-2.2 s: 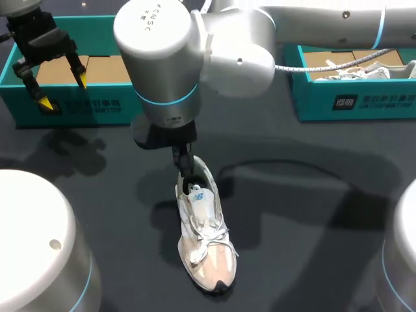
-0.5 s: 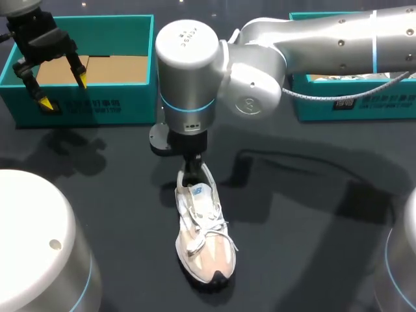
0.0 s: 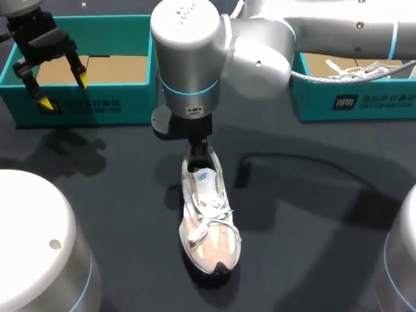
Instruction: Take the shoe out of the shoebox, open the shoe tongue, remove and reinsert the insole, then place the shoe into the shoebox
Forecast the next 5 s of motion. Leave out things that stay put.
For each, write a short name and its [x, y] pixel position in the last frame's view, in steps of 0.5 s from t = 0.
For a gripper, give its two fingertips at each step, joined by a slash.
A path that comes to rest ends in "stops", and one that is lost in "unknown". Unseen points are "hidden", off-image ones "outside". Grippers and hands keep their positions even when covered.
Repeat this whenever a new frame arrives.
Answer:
white and peach sneaker: [209, 211] [258, 156] [293, 126] [325, 95] [366, 53] [386, 34] [394, 26] [398, 22] [397, 17] [382, 14] [364, 10]
robot's right gripper: [198, 156]/[198, 151] [238, 107]/[237, 102] [277, 74]/[276, 69] [309, 52]/[308, 47] [355, 5]/outside outside outside outside outside outside outside

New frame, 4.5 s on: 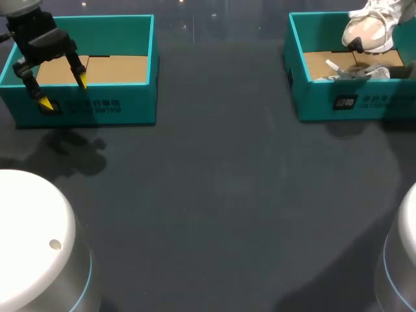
white and peach sneaker: [382, 14] [364, 10] [356, 11] [354, 18] [355, 22] [360, 21] [359, 29] [358, 37] [357, 47] [356, 53] [357, 55]
robot's right gripper: outside outside outside [402, 9]/[408, 7] [404, 12]/[409, 10] [411, 17]/outside [412, 25]/outside [407, 35]/[412, 34] [403, 43]/[408, 42] [400, 50]/[405, 49] [395, 52]/[407, 50]

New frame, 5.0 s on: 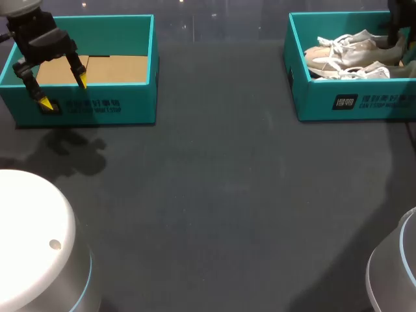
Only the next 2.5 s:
robot's left gripper: [81, 89]/[52, 109] [81, 89]/[52, 109] [81, 89]/[52, 109] [78, 83]/[54, 104] [64, 61]/[55, 82] [56, 53]/[67, 72]
robot's right gripper: [395, 52]/[407, 50] [387, 48]/[409, 44] [381, 27]/[412, 23] [374, 18]/[406, 13] [365, 27]/[399, 22] [365, 32]/[398, 27]

